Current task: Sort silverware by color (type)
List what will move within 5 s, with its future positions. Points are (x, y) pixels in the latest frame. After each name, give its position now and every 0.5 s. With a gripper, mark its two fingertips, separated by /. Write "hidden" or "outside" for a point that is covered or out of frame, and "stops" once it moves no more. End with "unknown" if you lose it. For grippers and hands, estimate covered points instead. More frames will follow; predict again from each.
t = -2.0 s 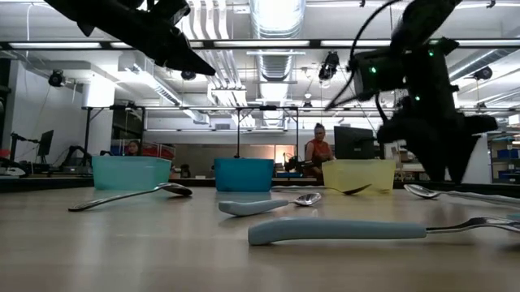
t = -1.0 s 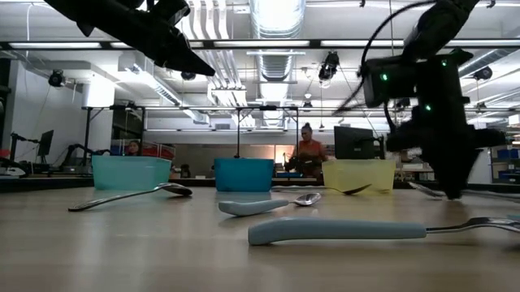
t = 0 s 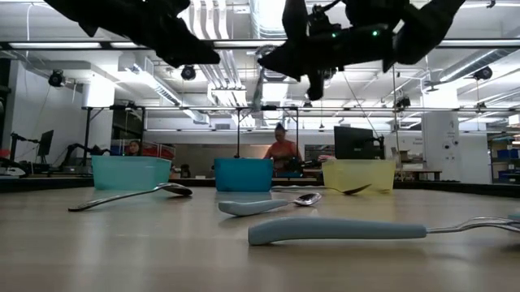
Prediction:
spoon with grey handle: (260, 79) (246, 61) (232, 44) (220, 27) (217, 14) hidden hidden hidden hidden hidden hidden
robot's left gripper: (218, 60)/(217, 58) (220, 49)/(218, 44) (220, 52)/(218, 46) (221, 40)/(220, 39) (219, 17)/(219, 17) outside outside outside outside outside outside
robot's right gripper: (258, 63)/(258, 63) (230, 29)/(230, 29) outside outside outside/(216, 5) outside/(223, 10) (239, 0)/(238, 11) outside outside outside outside

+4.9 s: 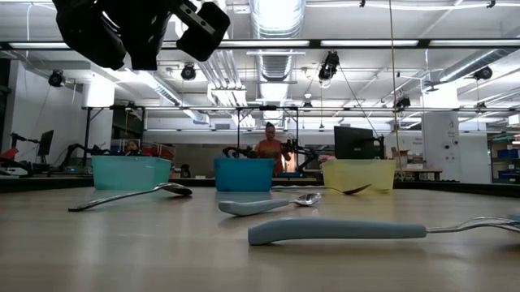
spoon with grey handle: hidden hidden hidden hidden hidden hidden (253, 58) (252, 77) (250, 96) (247, 94) (244, 92)
robot's left gripper: outside outside outside outside outside outside (246, 18)/(237, 4) (265, 52)/(263, 43) (227, 72)/(229, 70) (230, 74)/(234, 73) (239, 86)/(245, 90)
robot's right gripper: outside outside outside outside outside outside (293, 56)/(293, 56) (301, 67)/(301, 68) (274, 76)/(274, 76) (269, 76)/(269, 76) (269, 77)/(269, 77)

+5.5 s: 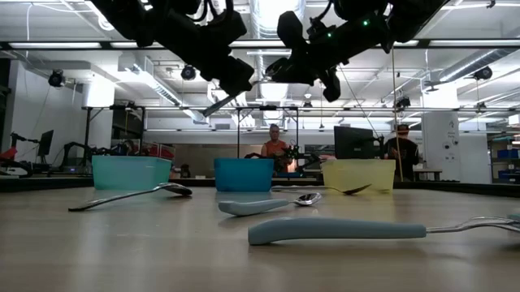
spoon with grey handle: (241, 91) (238, 90) (234, 89) (226, 89) (214, 90) (208, 93) (220, 105) (232, 126) (232, 135) (234, 138) (237, 139)
robot's left gripper: (243, 81)/(249, 85) (242, 80)/(247, 86) (241, 81)/(245, 84) (242, 86)/(243, 86) (237, 91)/(238, 91) (214, 87)/(214, 87) (231, 101)/(232, 101) (240, 131)/(241, 131) (235, 140)/(236, 140) (237, 141)/(238, 141) (239, 141)/(240, 141)
robot's right gripper: (274, 80)/(274, 80) (272, 71)/(272, 71) (268, 76)/(268, 76) (264, 77)/(264, 77) (261, 77)/(265, 82) (272, 71)/(281, 79) (315, 77)/(319, 78) (338, 110)/(338, 108) (347, 117)/(347, 115) stops

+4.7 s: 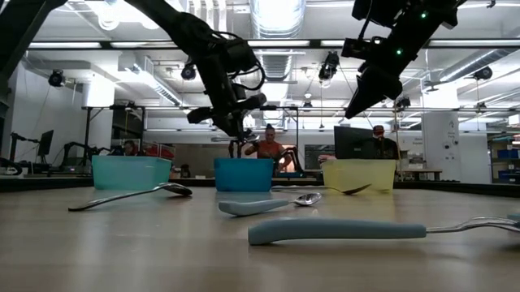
spoon with grey handle: (236, 139) (237, 139) (238, 142) (238, 145) (238, 148) (234, 149) (232, 150) (236, 155) (238, 162) stops
robot's left gripper: (240, 141)/(240, 141) (240, 141)/(241, 141) (241, 143)/(241, 143) (239, 149)/(239, 149) (241, 150)/(242, 149) (240, 150)/(241, 150) (235, 153)/(235, 153) (246, 158)/(247, 158) (244, 167)/(245, 167) (243, 166)/(248, 166) (245, 141)/(249, 140)

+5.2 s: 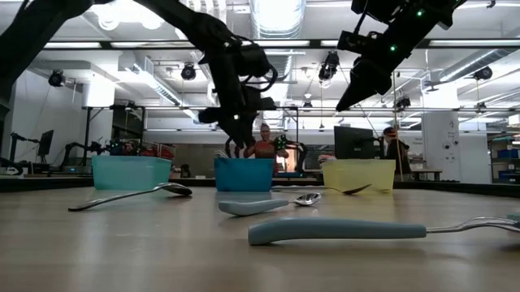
robot's left gripper: (242, 146)/(247, 145) (239, 162)/(247, 162) (236, 172)/(244, 172) (239, 173)/(241, 174) (243, 169)/(245, 169) (239, 166)/(241, 166) (241, 158)/(246, 159) (235, 118)/(239, 118) (193, 117)/(196, 116) (171, 130)/(172, 129) (193, 112)/(194, 112)
robot's right gripper: (338, 110)/(338, 109) (336, 108)/(336, 107) (336, 108)/(336, 107) (336, 109)/(336, 107) (336, 109)/(336, 107) (336, 108)/(336, 107) (335, 108)/(336, 107) (320, 94)/(321, 94) (320, 95)/(322, 96) (299, 58)/(301, 61) (291, 46)/(293, 51)

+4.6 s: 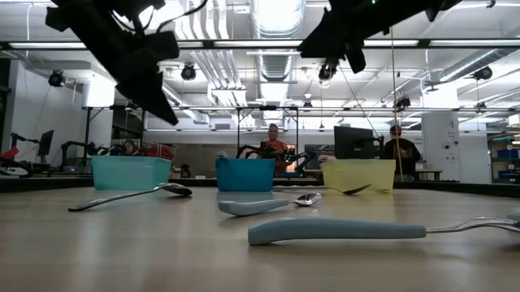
all-metal spoon: (132, 195) (132, 195) (132, 195) (132, 195) (132, 195) (131, 194) (126, 193) (145, 152) (166, 52) (171, 9) (173, 10)
robot's left gripper: (176, 123)/(176, 123) (194, 115)/(195, 115) (178, 138)/(179, 138) (120, 162)/(123, 161) (146, 172)/(152, 169) (148, 196)/(159, 196) (152, 200)/(153, 200) (170, 161)/(170, 161) (217, 6)/(217, 6) outside outside
robot's right gripper: (297, 51)/(300, 55) (288, 51)/(290, 56) (289, 64)/(291, 70) (297, 67)/(299, 72) (300, 72)/(301, 76) (301, 76)/(302, 80) (301, 77)/(302, 81) (295, 104)/(296, 107) (287, 108)/(288, 110) (256, 26)/(256, 31) outside

